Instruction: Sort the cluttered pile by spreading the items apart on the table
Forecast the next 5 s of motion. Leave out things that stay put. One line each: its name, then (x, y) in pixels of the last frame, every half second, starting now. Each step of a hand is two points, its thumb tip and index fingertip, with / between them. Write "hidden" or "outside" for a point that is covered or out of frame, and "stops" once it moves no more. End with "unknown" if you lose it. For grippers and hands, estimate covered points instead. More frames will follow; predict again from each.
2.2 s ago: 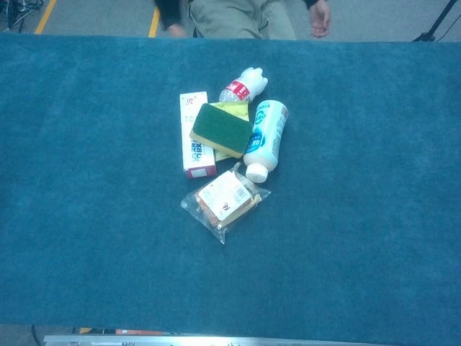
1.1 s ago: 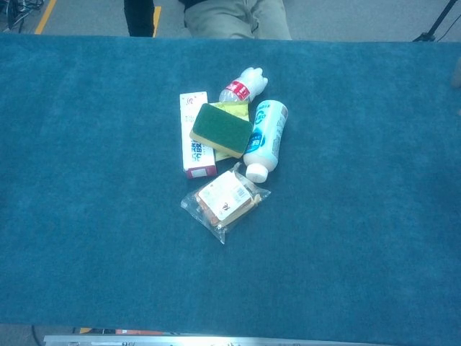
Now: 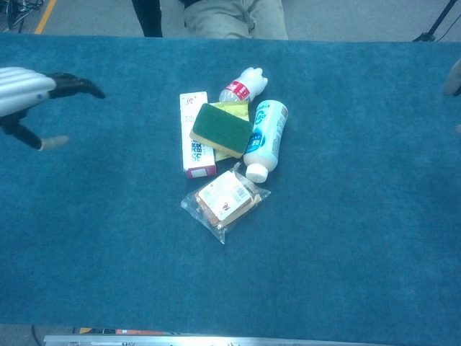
green and yellow sponge: (221, 130) (221, 130) (221, 130) (221, 130) (222, 130) (223, 134) (217, 130) (162, 112) (100, 127) (80, 128) (73, 132)
left robot hand: (68, 139)/(104, 97) (120, 128)/(156, 84) (151, 124)/(185, 84) (169, 133)/(204, 94) (197, 138)/(228, 105) (205, 141)/(230, 116) (200, 138)/(223, 113) (144, 122)/(169, 94) (82, 136)/(107, 109) (63, 137)/(88, 111) (72, 132)/(99, 96)
right robot hand: (457, 128)/(447, 92) (451, 129)/(442, 94) (447, 128)/(437, 94) (453, 128)/(443, 93) (460, 130)/(457, 94) outside outside outside (460, 131)/(456, 96) (460, 133)/(454, 98) (460, 133)/(452, 98)

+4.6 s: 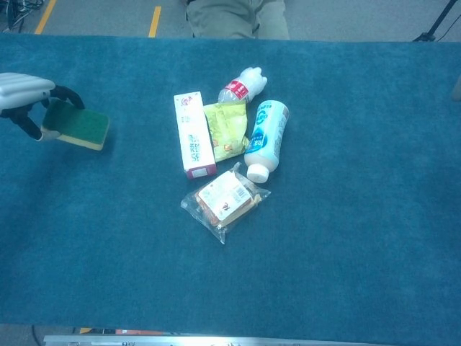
green and yellow sponge: (76, 125) (73, 133) (71, 137) stops
left robot hand: (58, 134)/(83, 108) (75, 131)/(103, 93) (119, 131)/(149, 89) (166, 135)/(196, 95) (178, 149)/(213, 118) (175, 155)/(212, 131) (178, 161)/(215, 141) (175, 165)/(212, 146) (174, 166)/(211, 149) stops
human hand on the left: outside (265, 32)/(264, 39) (268, 30)/(267, 38) (271, 28)/(268, 37) (270, 27)/(266, 37) (268, 26)/(265, 36) (267, 24)/(264, 35) (269, 23)/(266, 35) stops
human hand on the right: outside (270, 31)/(272, 39) (277, 24)/(276, 38) (279, 14)/(274, 33) (276, 12)/(270, 33) (274, 15)/(270, 34) (274, 19)/(272, 34) (272, 26)/(272, 35) (272, 21)/(270, 32) stops

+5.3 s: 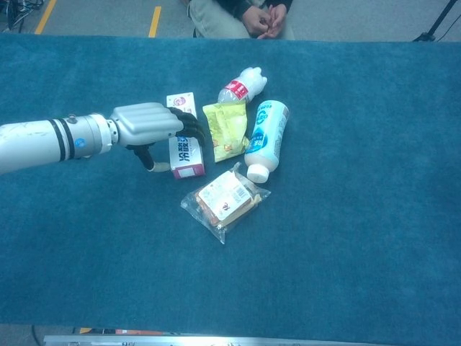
green and yellow sponge: (71, 137) (71, 137) (63, 136) (49, 136) stops
white toothpaste box: (185, 136) (163, 134) (118, 139) (80, 145) stops
left robot hand: (170, 167)/(203, 146) (149, 159)/(181, 140) (113, 155)/(135, 142) (92, 150)/(107, 140) (103, 157)/(134, 136) (131, 180)/(167, 152) (145, 185)/(184, 151) (86, 148)/(119, 107) (21, 121)/(47, 74) (0, 123)/(21, 75) (0, 129)/(14, 81)
right robot hand: outside outside outside outside outside outside outside (418, 163)/(391, 123) (360, 179)/(312, 130) (298, 190)/(232, 137) (256, 202)/(189, 162)
human hand on the right: (273, 21)/(269, 36) (271, 25)/(268, 35) (272, 26)/(270, 36) (272, 26)/(272, 37) (269, 25)/(268, 37) (267, 26)/(266, 37) stops

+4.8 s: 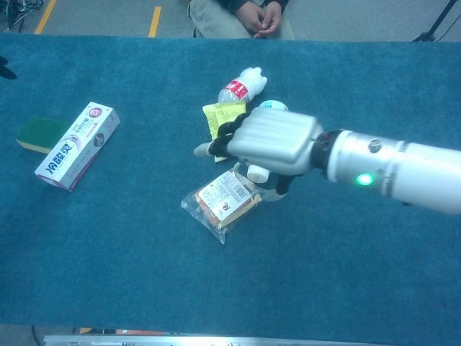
sandwich in clear wrapper: (225, 200) (225, 200) (225, 200) (215, 212) (209, 243) stops
light blue drink bottle: (267, 141) (267, 141) (267, 141) (267, 141) (267, 141) (267, 141) (267, 141) (267, 141) (269, 142) (278, 151) (297, 148)
left robot hand: (0, 126)/(16, 78) (0, 133)/(12, 85) (0, 136)/(12, 89) (0, 138)/(8, 91) (0, 140)/(9, 92) (0, 141)/(13, 93) (0, 142)/(10, 95) (0, 145)/(10, 98) (0, 146)/(8, 98) (0, 149)/(11, 102) (0, 151)/(15, 104)
right robot hand: (262, 196)/(195, 153) (247, 211)/(180, 175) (246, 218)/(192, 185) (236, 223)/(187, 192) (231, 252)/(177, 223) (248, 224)/(173, 184) (280, 162)/(219, 119) (298, 157)/(240, 121) (294, 159)/(240, 125) (302, 163)/(256, 132) (320, 156)/(281, 125)

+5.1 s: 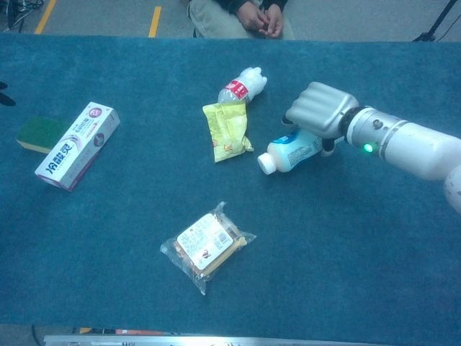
light blue drink bottle: (300, 147) (325, 139) (332, 137) stops
yellow snack bag: (228, 130) (228, 130) (228, 130) (228, 130) (228, 130) (228, 130) (225, 133) (225, 136) (221, 136) (197, 162) (191, 193)
right robot hand: (323, 154)/(285, 123) (346, 149)/(306, 116) (341, 144)/(298, 105) (293, 136)/(249, 90) (263, 142)/(213, 98) (251, 147)/(202, 103) (246, 152)/(199, 112) (243, 155)/(201, 122) (236, 156)/(200, 124) (214, 182)/(179, 152) (207, 204)/(151, 164)

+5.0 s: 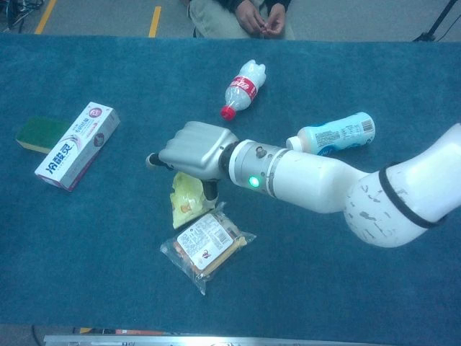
small cola bottle with red label: (244, 89) (244, 89) (244, 89) (244, 89) (244, 89) (246, 90) (247, 92) (245, 92) (246, 93) stops
right robot hand: (207, 205)/(149, 164) (225, 156)/(170, 107) (251, 112)/(209, 61) (253, 103)/(217, 53) (257, 107)/(225, 58) (260, 110)/(226, 62) (261, 108)/(225, 59) (255, 108)/(219, 58) (256, 115)/(220, 68) (270, 116)/(231, 69) (258, 118)/(221, 70)

